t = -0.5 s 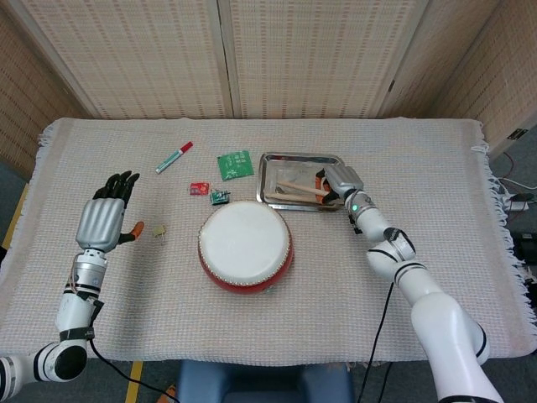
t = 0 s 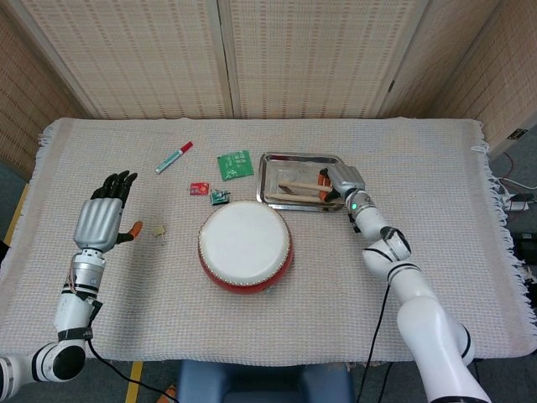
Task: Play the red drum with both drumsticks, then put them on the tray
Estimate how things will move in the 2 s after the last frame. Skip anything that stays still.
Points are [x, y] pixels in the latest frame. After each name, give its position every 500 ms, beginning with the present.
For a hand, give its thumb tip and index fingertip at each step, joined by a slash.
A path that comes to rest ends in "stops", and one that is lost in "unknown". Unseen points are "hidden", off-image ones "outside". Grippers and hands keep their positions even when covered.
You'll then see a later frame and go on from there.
left robot hand: [139, 223]/[136, 174] [137, 222]/[132, 173] [125, 223]/[118, 175] [91, 242]/[78, 195] [76, 282]/[60, 234]
right robot hand: [321, 196]/[321, 178] [322, 198]/[319, 160] [332, 189]/[326, 150] [407, 238]/[411, 183] [457, 288]/[477, 234]

